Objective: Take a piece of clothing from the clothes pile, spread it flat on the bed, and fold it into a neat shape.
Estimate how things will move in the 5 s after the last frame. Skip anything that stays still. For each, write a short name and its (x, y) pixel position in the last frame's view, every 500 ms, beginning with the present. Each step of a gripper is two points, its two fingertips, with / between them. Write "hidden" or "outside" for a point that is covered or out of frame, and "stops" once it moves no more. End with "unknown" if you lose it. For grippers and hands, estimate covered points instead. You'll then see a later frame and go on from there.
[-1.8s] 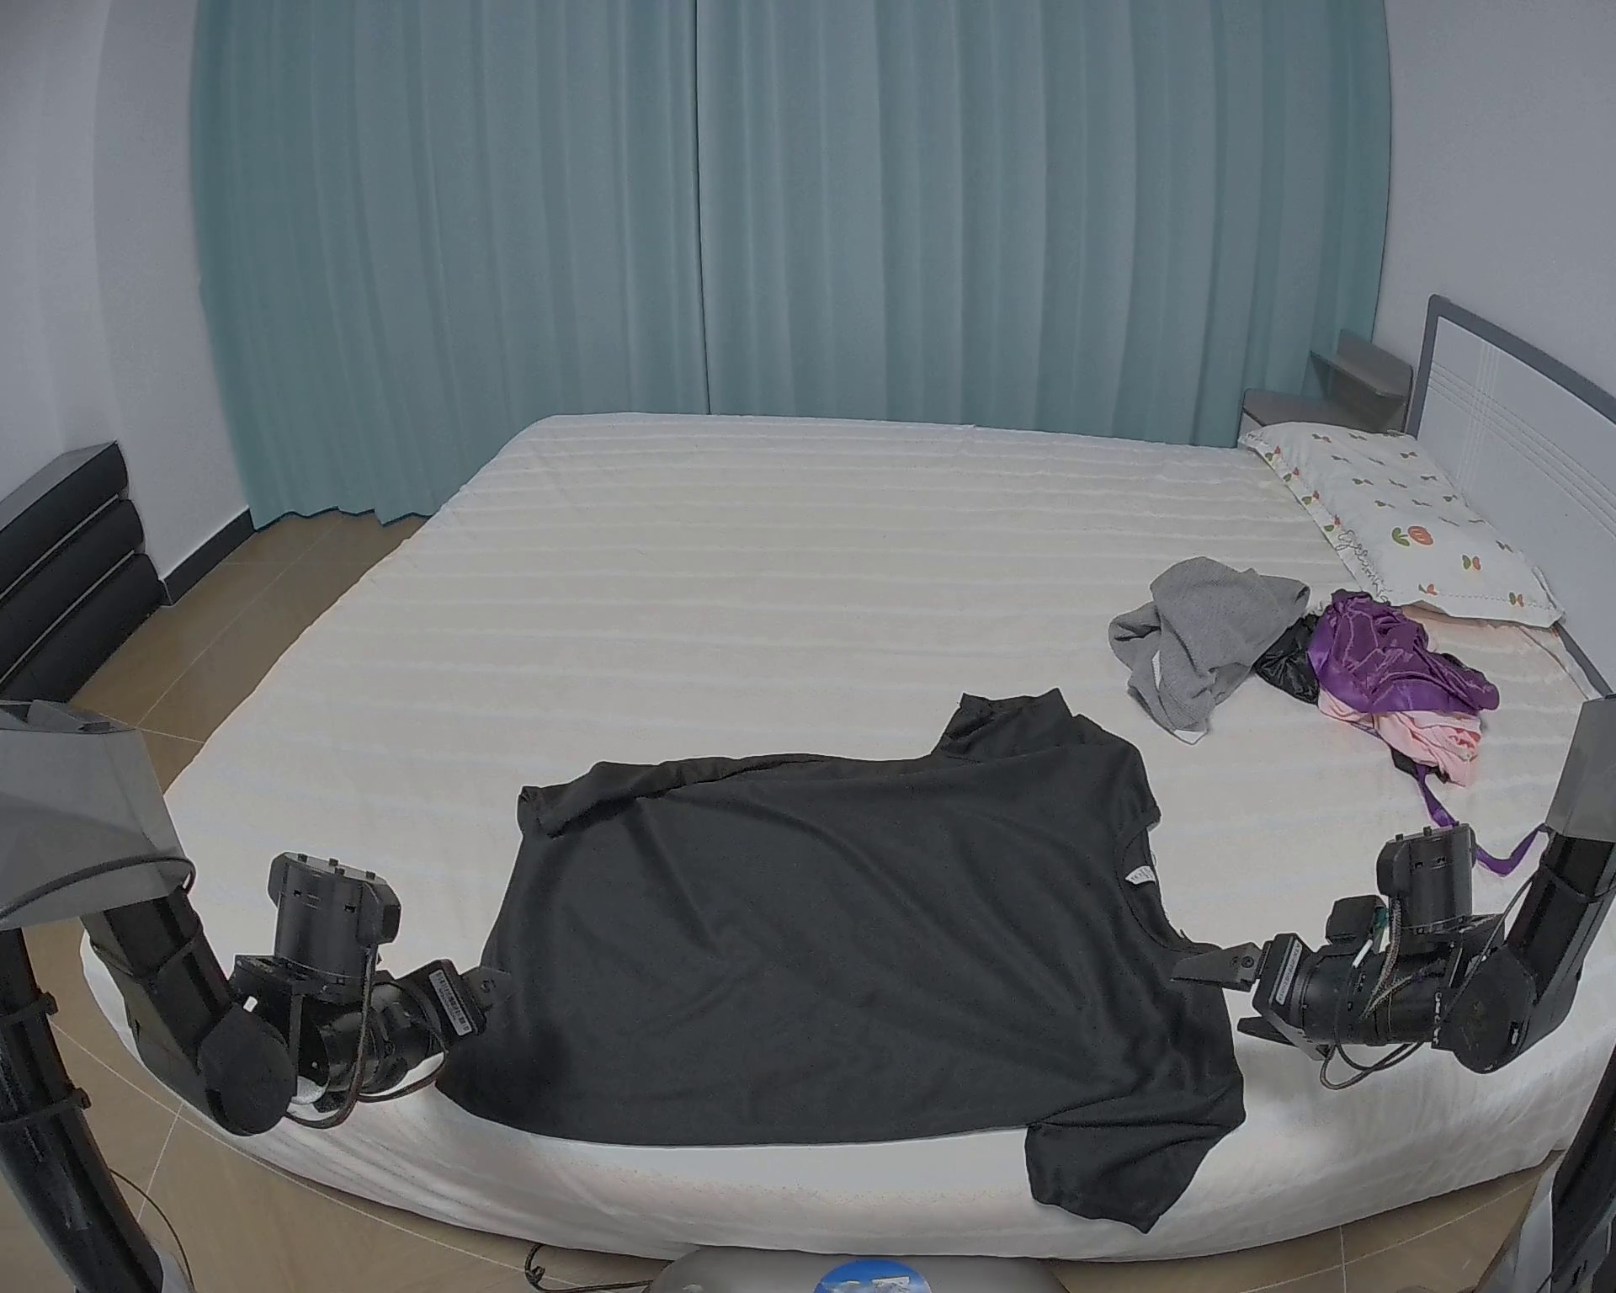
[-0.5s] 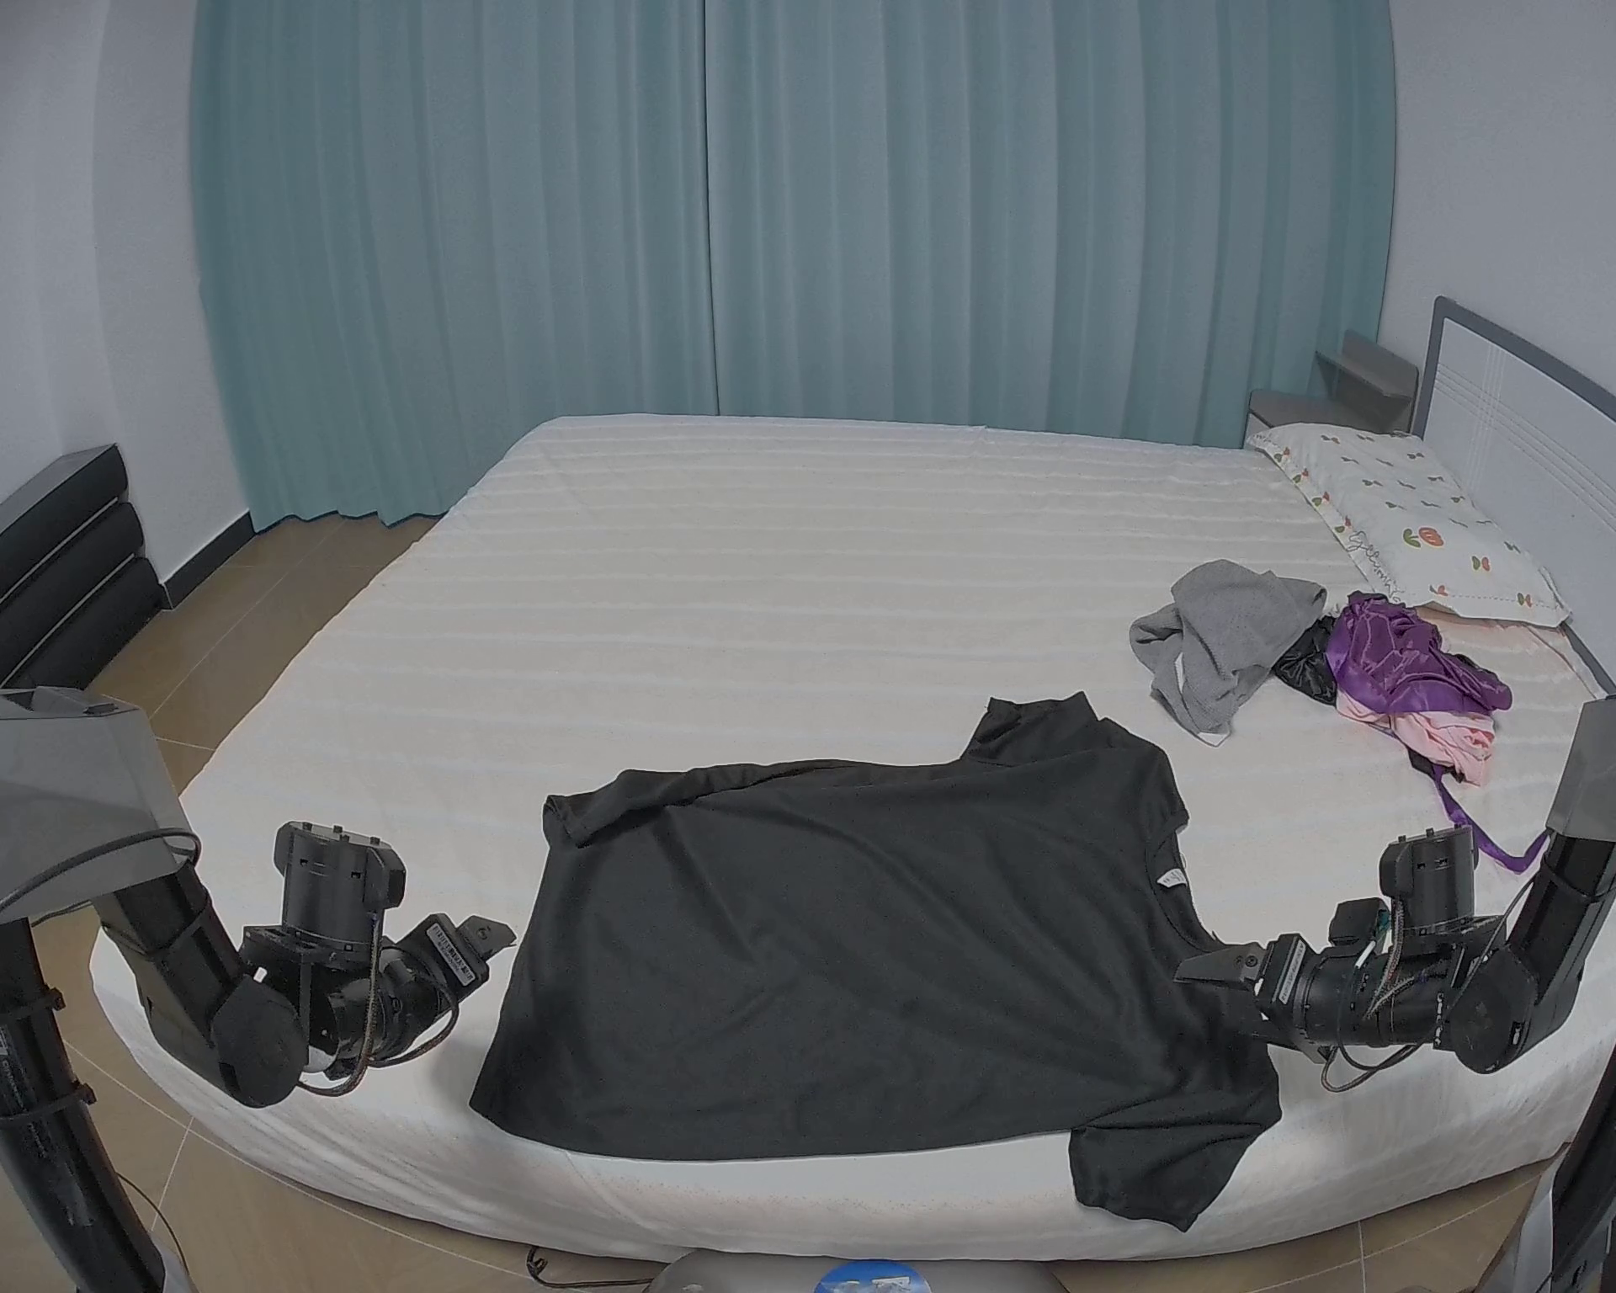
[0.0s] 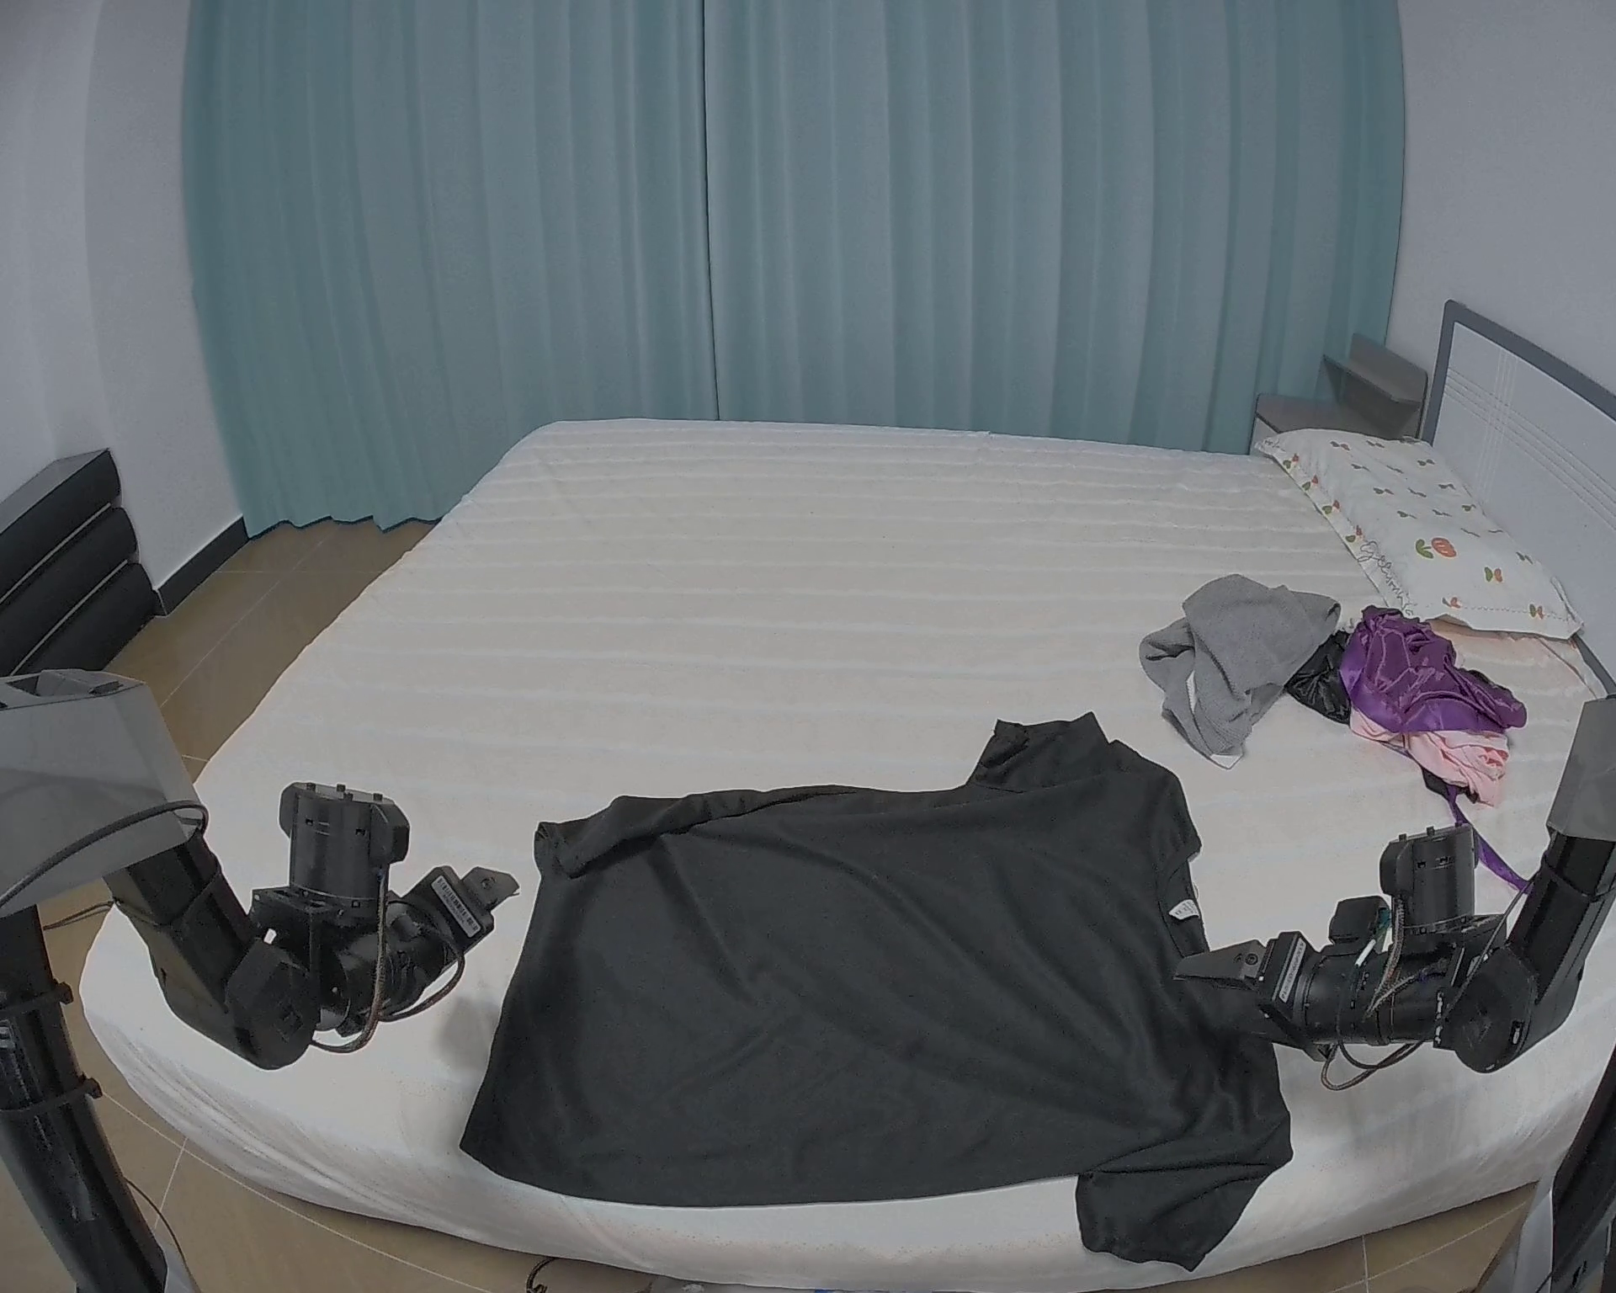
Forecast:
black T-shirt: (901, 987) (901, 987) (901, 987) (901, 985) (889, 975) (889, 975) (889, 975) (889, 974) (882, 955) (876, 936) (877, 937)
robot's left gripper: (427, 960)/(509, 890) (479, 892)/(557, 820) (543, 870)/(621, 804) (589, 815)/(593, 811) (547, 722)/(551, 719) (546, 718)/(550, 714) (544, 718)/(547, 715) (543, 721)/(547, 717) (536, 723)/(540, 720) (506, 690)/(509, 686) (518, 707)/(526, 699)
robot's right gripper: (1182, 971)/(1244, 1025) (1181, 973)/(1242, 1027) (1175, 981)/(1238, 1034) (1173, 985)/(1236, 1038) (1165, 933)/(1229, 985) (1133, 770)/(1200, 826) (1106, 722)/(1172, 774) (1117, 731)/(1181, 781) (1148, 772)/(1152, 775) (1163, 684)/(1166, 688) (1143, 707)/(1158, 719)

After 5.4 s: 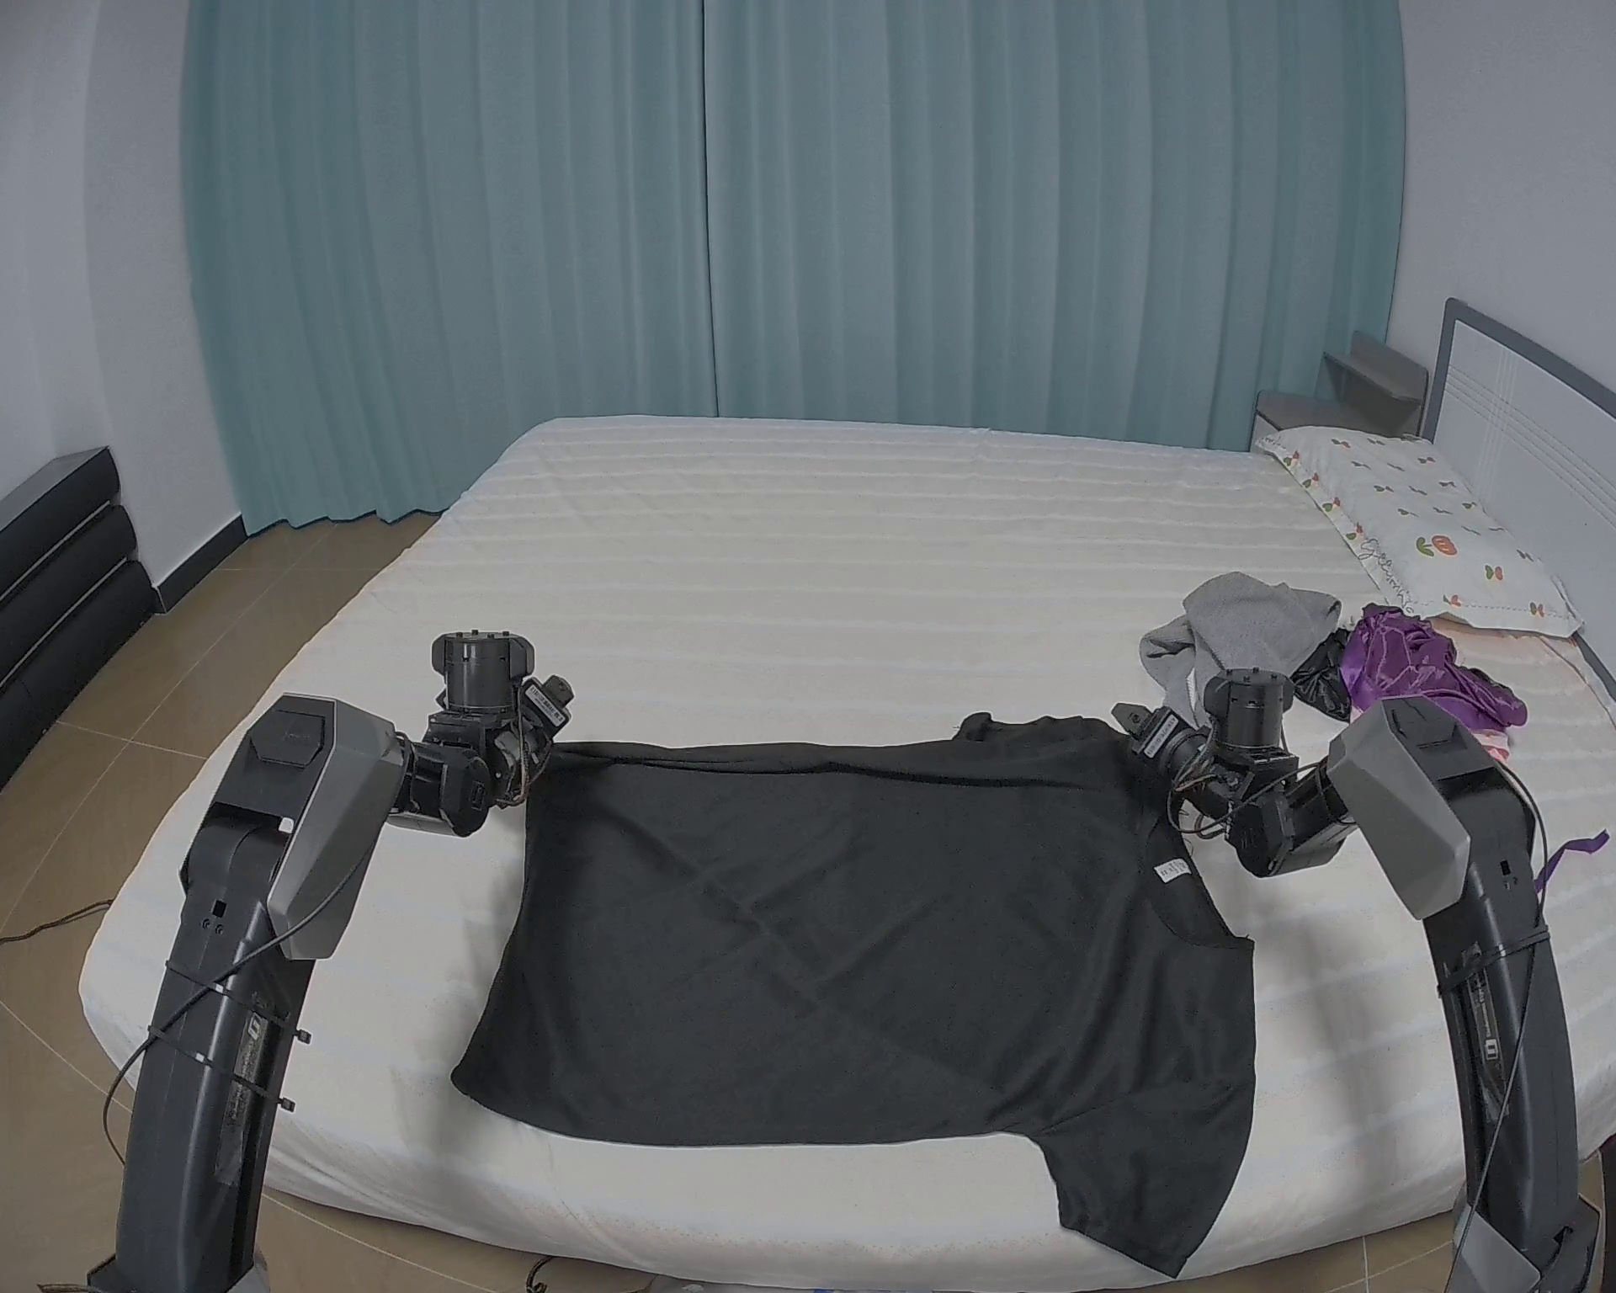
black T-shirt: (881, 950) (881, 950) (881, 950) (877, 931) (873, 912) (863, 907) (849, 913) (838, 917) stops
robot's left gripper: (496, 756)/(559, 691) (467, 829)/(535, 761) (440, 975)/(517, 900) (441, 1033)/(513, 952) (446, 1043)/(517, 960) (427, 1047)/(503, 971) (398, 1048)/(476, 984) (420, 1035)/(445, 1017) (410, 1051)/(415, 1048) stops
robot's right gripper: (1125, 715)/(1184, 766) (1168, 770)/(1226, 828) (1204, 879)/(1260, 944) (1204, 948)/(1256, 1013) (1200, 957)/(1253, 1022) (1199, 966)/(1252, 1029) (1190, 974)/(1245, 1036) (1182, 987)/(1238, 1046) (1178, 1011)/(1238, 1063) (1153, 1018)/(1220, 1063) (1117, 1005)/(1192, 1044)

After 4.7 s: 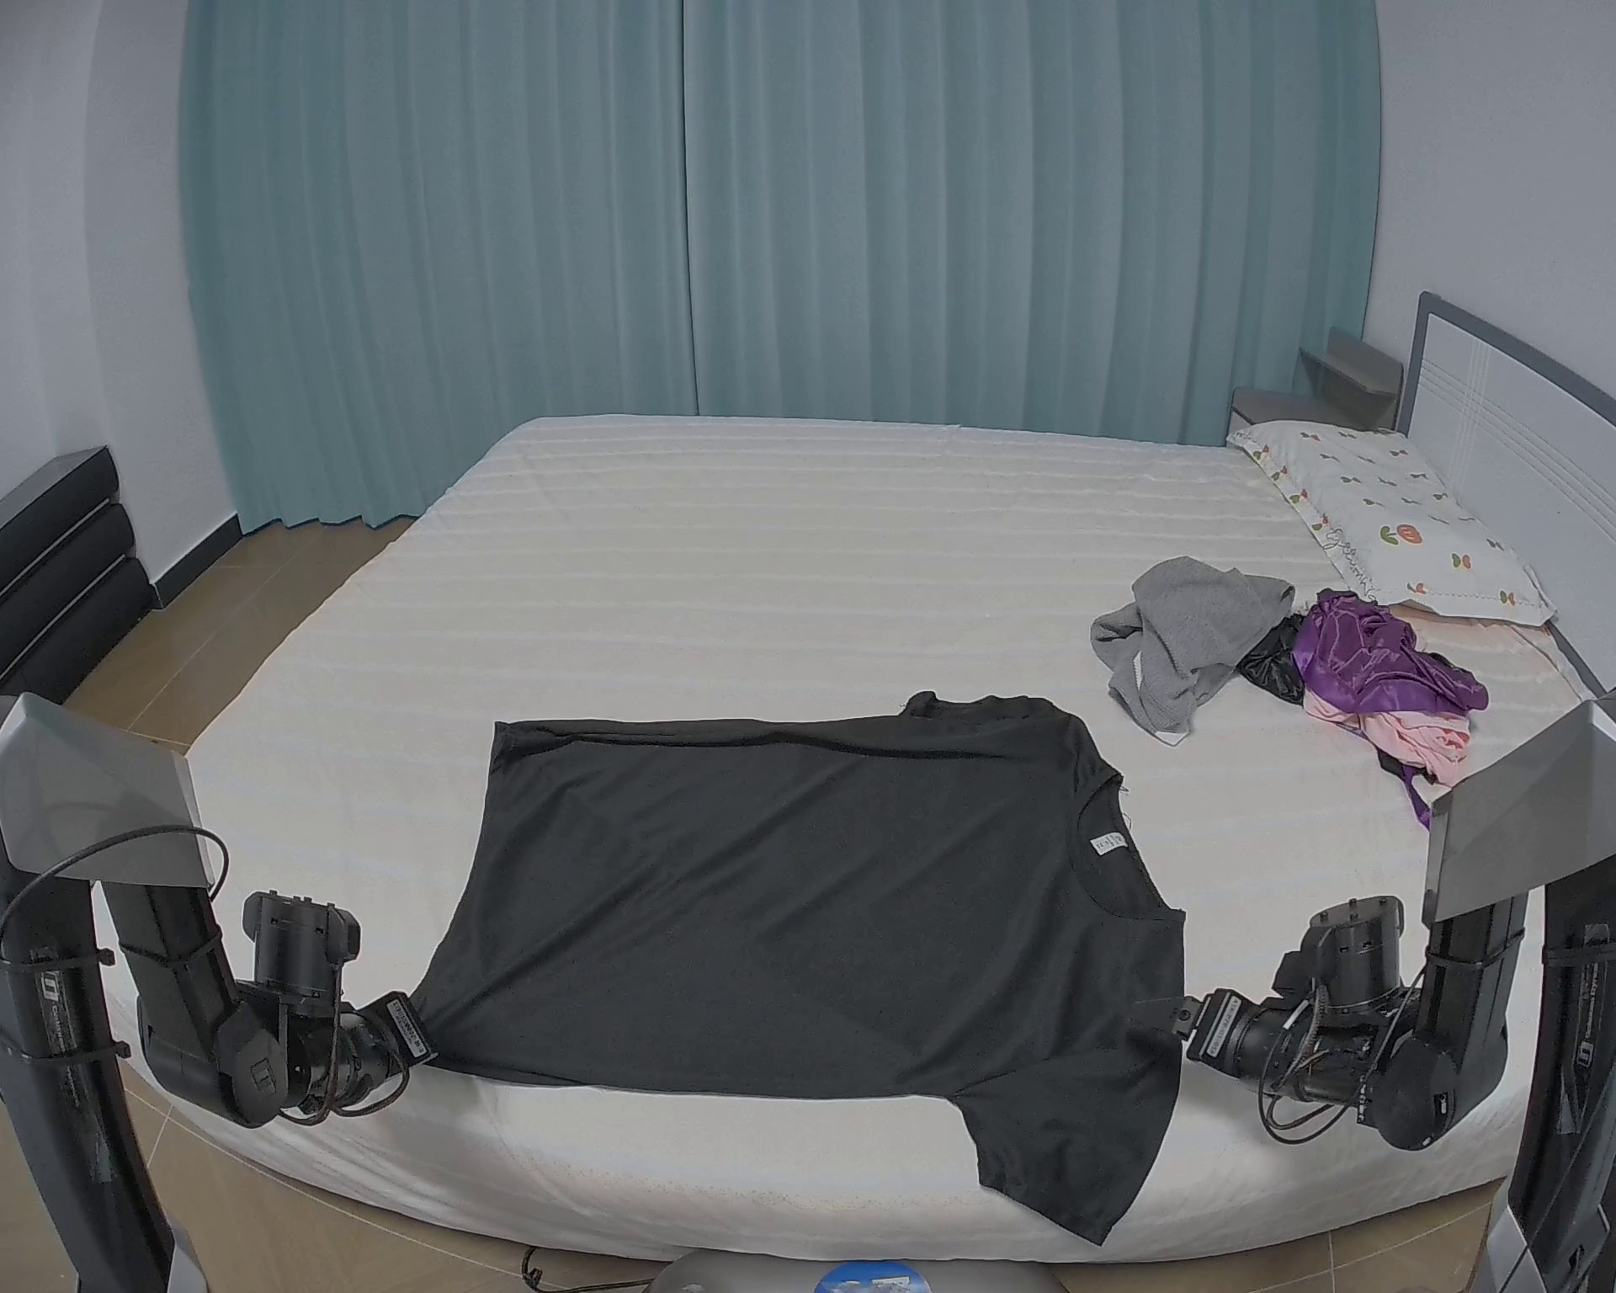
black T-shirt: (833, 919) (833, 918) (832, 916) (830, 915) (828, 914) (828, 914) (828, 914) (833, 917) (833, 922) (838, 950) (838, 975)
robot's left gripper: (403, 1047)/(408, 1044) (408, 1052)/(413, 1049) (414, 1049)/(419, 1046) (414, 1049)/(419, 1046) (415, 1051)/(420, 1048) (416, 1051)/(420, 1048) (416, 1050)/(420, 1047) (412, 1054)/(417, 1051) (400, 1066)/(405, 1064) (393, 1104)/(399, 1103) (377, 1141)/(384, 1141)
robot's right gripper: (1137, 1012)/(1211, 1053) (1134, 995)/(1177, 1018) (1163, 956)/(1167, 959) (1127, 922)/(1188, 962) (1122, 987)/(1194, 1021) (1098, 1046)/(1175, 1070) (1124, 1065)/(1139, 1069) (1172, 1083)/(1176, 1084) (1191, 1118)/(1195, 1119) (1214, 1161)/(1219, 1162) (1225, 1180)/(1230, 1180)

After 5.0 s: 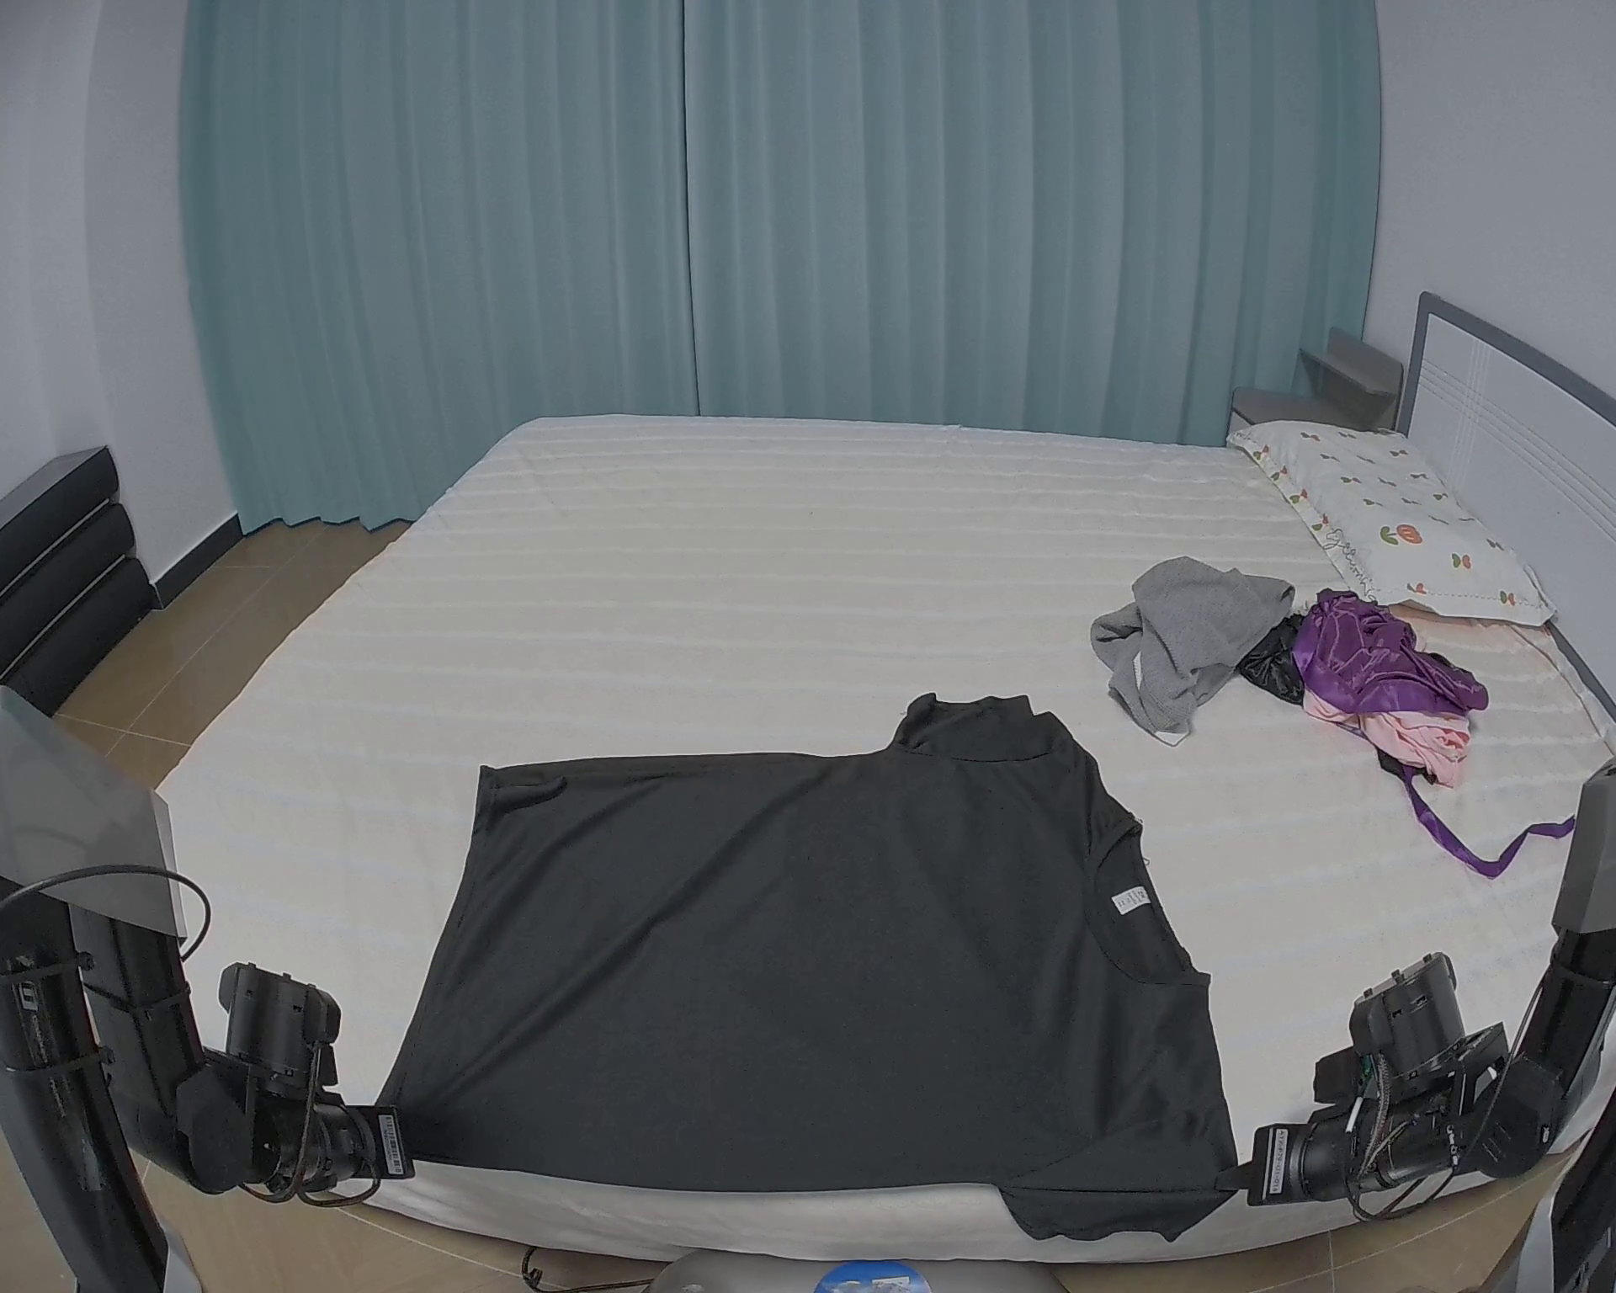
black T-shirt: (838, 975) (842, 992) (846, 1010) (851, 1003) (856, 995) (853, 972) stops
robot's left gripper: (377, 1141)/(384, 1141) (377, 1162)/(383, 1162) (370, 1181)/(377, 1182) (362, 1201)/(368, 1203) (372, 1112)/(378, 1112) (374, 1056)/(380, 1055) (362, 1062)/(368, 1061) (370, 1051)/(376, 1050) (392, 1030)/(397, 1029) (392, 1018)/(398, 1016) (380, 1013)/(386, 1011)
robot's right gripper: (1225, 1180)/(1230, 1180) (1246, 1195)/(1251, 1195) (1261, 1203)/(1266, 1202) (1271, 1214)/(1277, 1212) (1266, 1116)/(1272, 1116) (1250, 1031)/(1255, 1031) (1247, 1032)/(1252, 1033) (1238, 1015)/(1243, 1016) (1218, 991)/(1222, 992) (1206, 969)/(1210, 970) (1204, 968)/(1209, 970)

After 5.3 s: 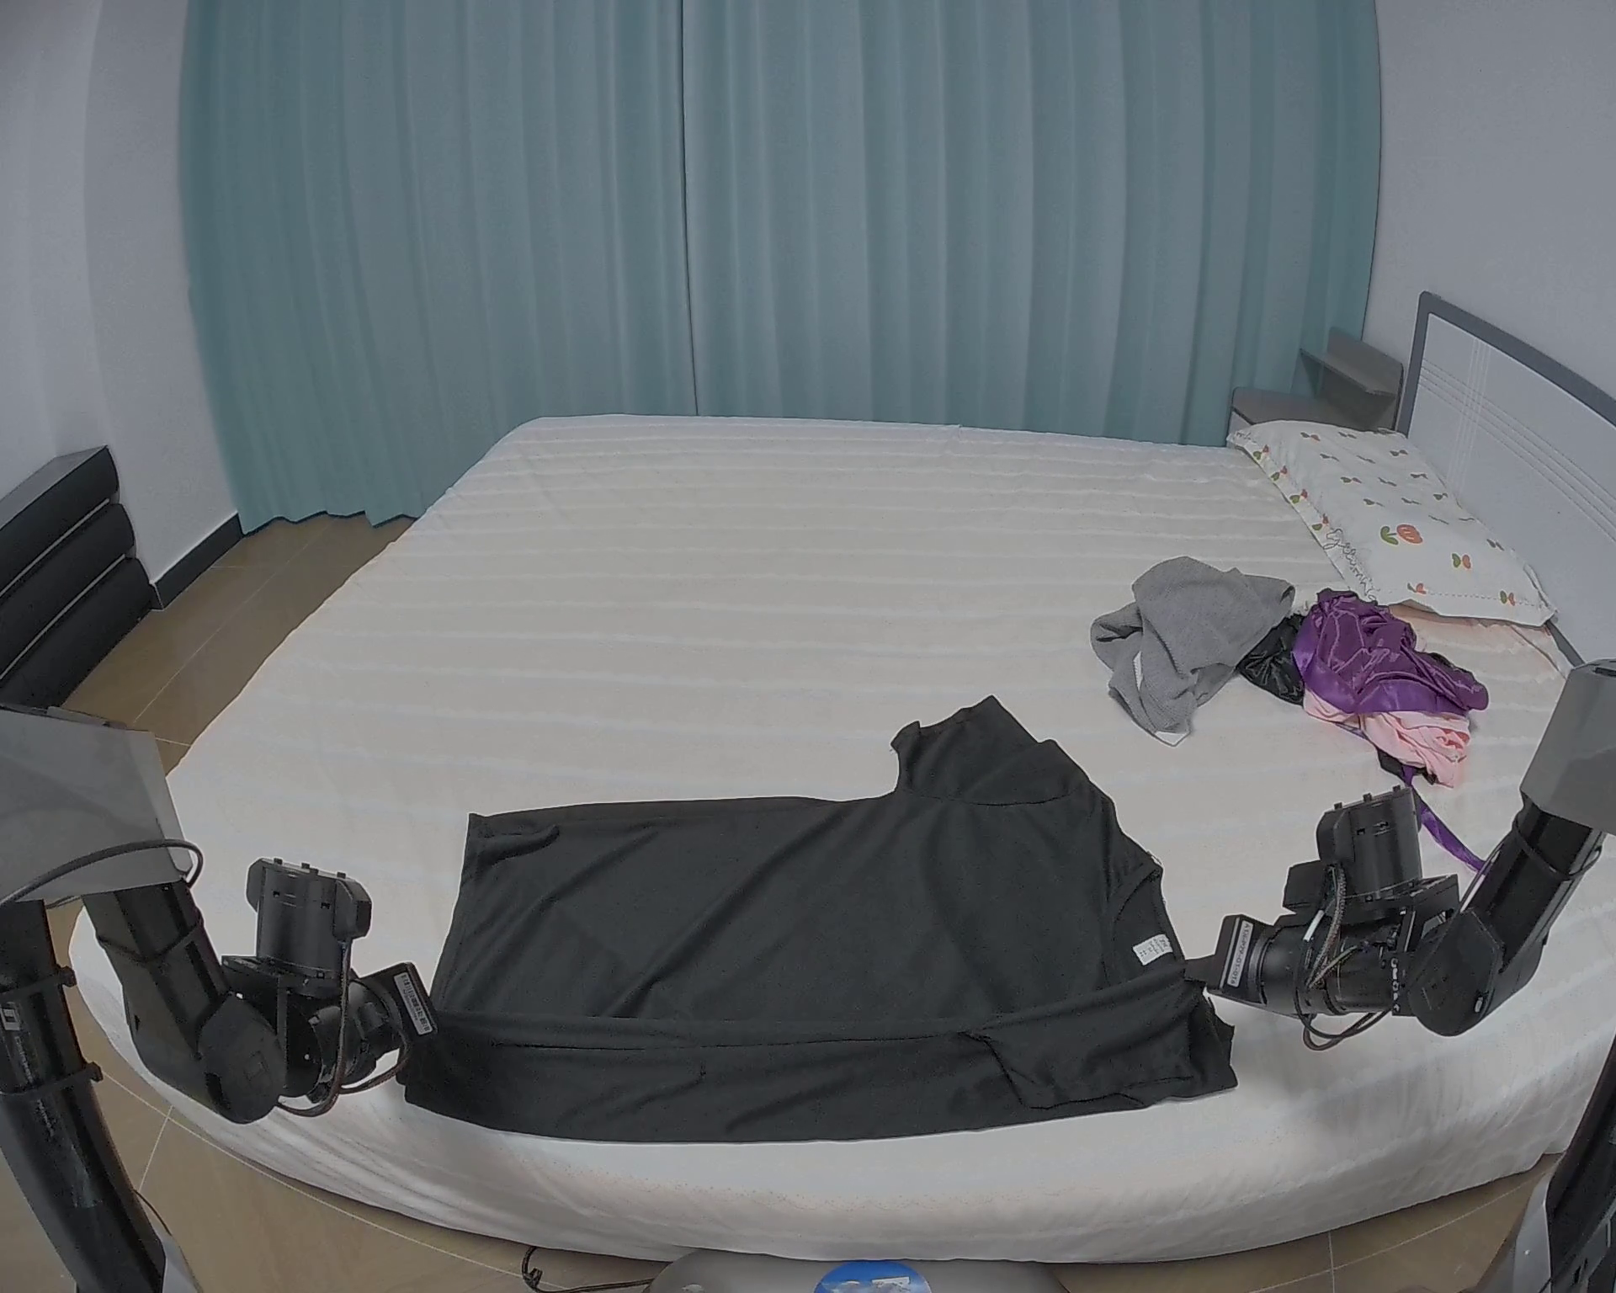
black T-shirt: (848, 960) (848, 960) (848, 960) (848, 960) (848, 960) (866, 961) (883, 963) (871, 970) (856, 975) stops
robot's left gripper: (395, 1007)/(400, 1005) (412, 1009)/(440, 997) (378, 1011)/(459, 953) (378, 995)/(455, 932) (381, 1003)/(458, 941) (385, 1011)/(462, 950) (403, 1021)/(482, 959) (412, 1020)/(493, 959) (428, 1031)/(511, 973) (404, 983)/(478, 916) (416, 974)/(494, 918)
robot's right gripper: (1193, 971)/(1198, 972) (1154, 972)/(1196, 987) (1141, 950)/(1214, 992) stops

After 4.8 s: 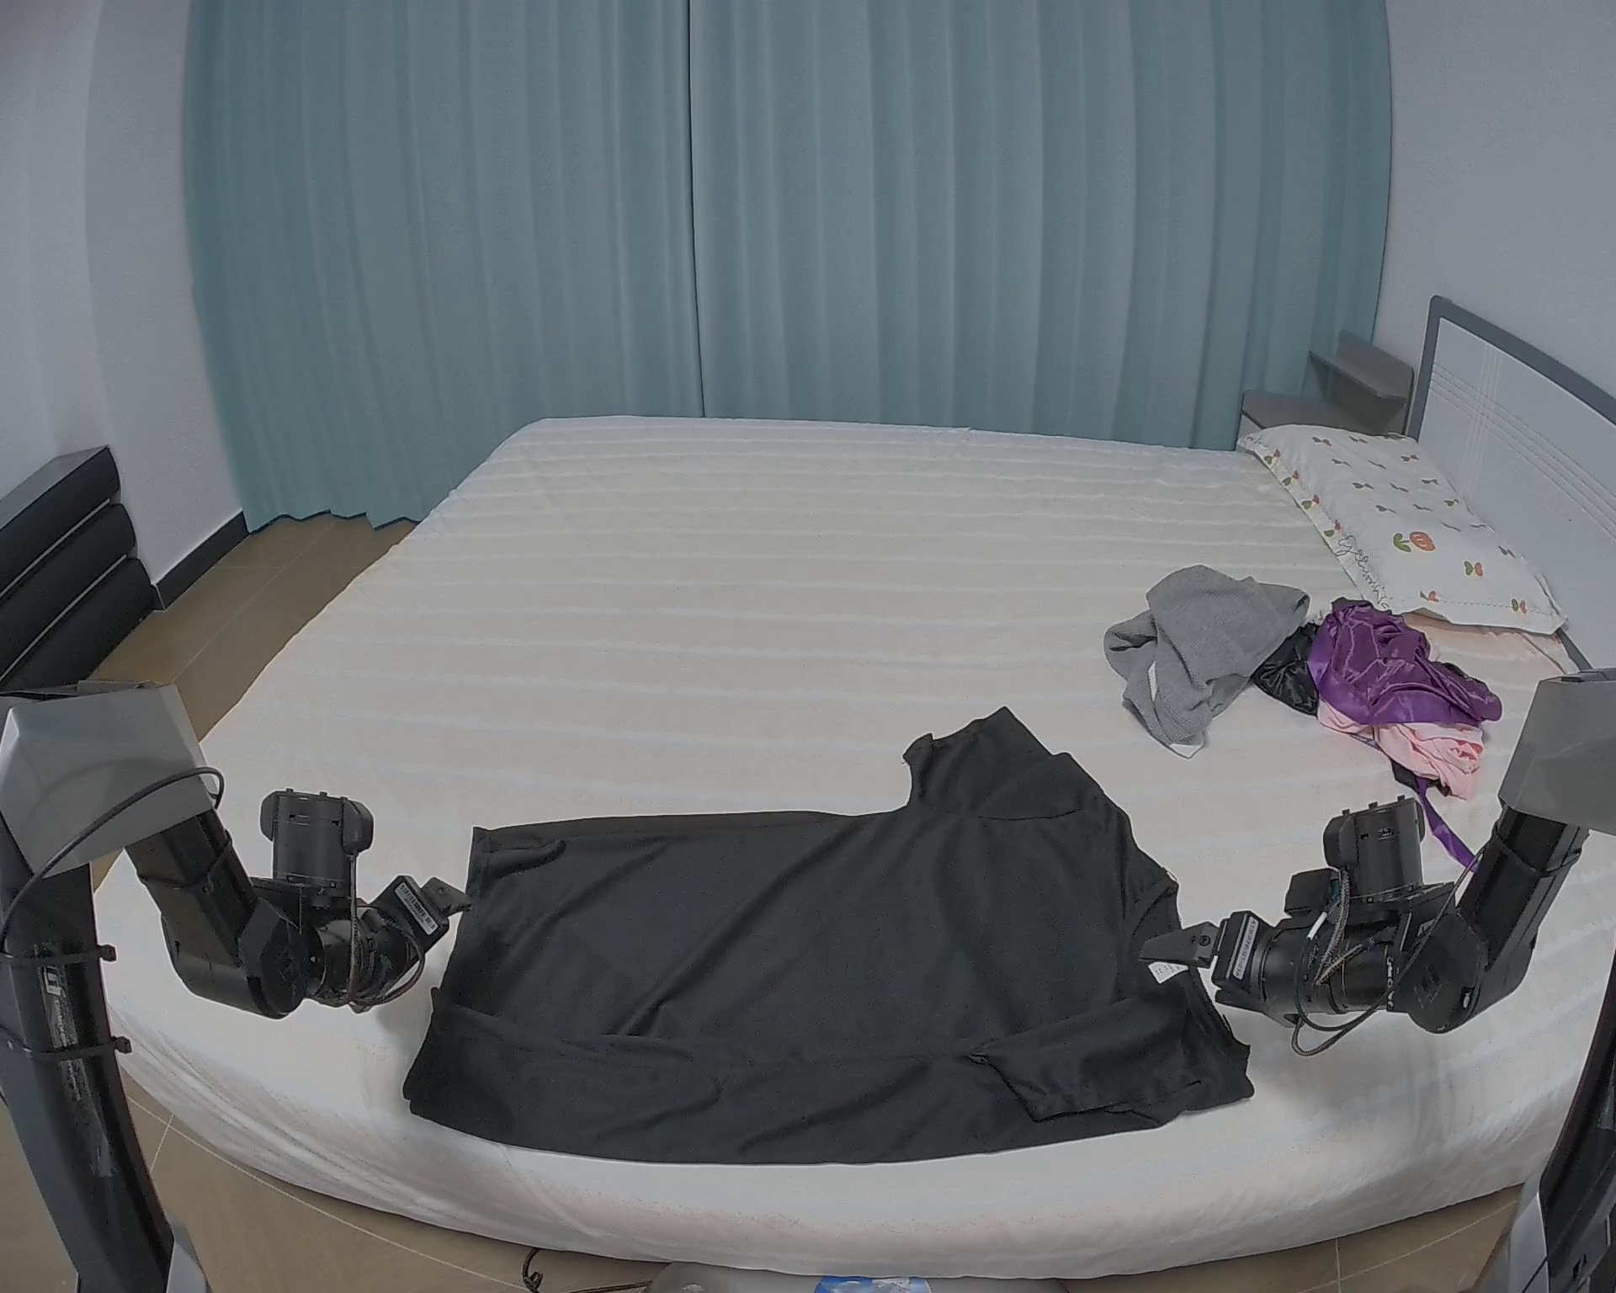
robot's left gripper: (396, 974)/(466, 906) (429, 996)/(513, 962) (426, 1014)/(510, 993) (428, 1038)/(509, 1036) (444, 1050)/(498, 1048) (443, 1048)/(448, 1047) (436, 1034)/(440, 1033) (443, 1031)/(447, 1030) (442, 1032)/(446, 1031) (435, 1047)/(440, 1046) (420, 1072)/(424, 1072)
robot's right gripper: (1146, 954)/(1218, 996) (1145, 958)/(1218, 1000) (1143, 965)/(1216, 1006) (1143, 968)/(1217, 1009) (1143, 969)/(1217, 1009) (1143, 970)/(1216, 1010) (1128, 970)/(1206, 998) (1105, 984)/(1172, 994) (1149, 996)/(1153, 996) (1187, 978)/(1190, 979) (1231, 979)/(1234, 981)

